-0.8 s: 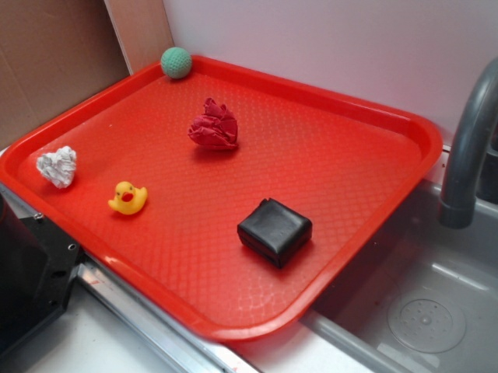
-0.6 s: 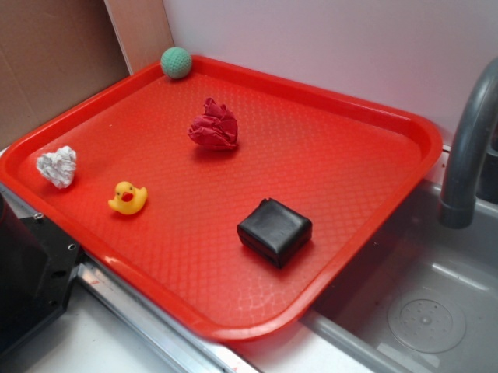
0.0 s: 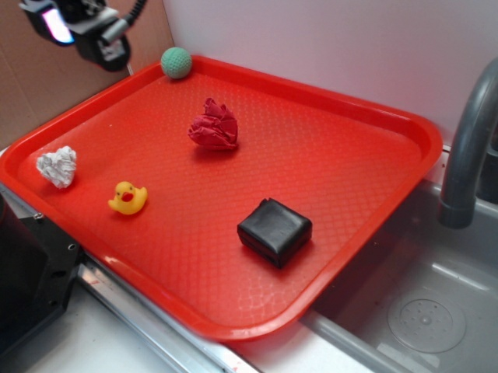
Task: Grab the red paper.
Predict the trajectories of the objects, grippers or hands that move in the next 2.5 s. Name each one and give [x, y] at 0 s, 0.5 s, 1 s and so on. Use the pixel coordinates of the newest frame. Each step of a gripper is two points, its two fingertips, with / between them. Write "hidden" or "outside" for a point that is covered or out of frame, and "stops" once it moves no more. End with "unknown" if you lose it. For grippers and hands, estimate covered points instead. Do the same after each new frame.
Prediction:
crumpled red paper: [214, 127] [214, 127] [220, 128] [203, 124] [116, 48] [79, 2]
robot's right gripper: [81, 43]/[122, 59] [163, 85]/[202, 102] [217, 132]/[251, 150] [209, 127]/[241, 144] [116, 43]/[138, 49] outside

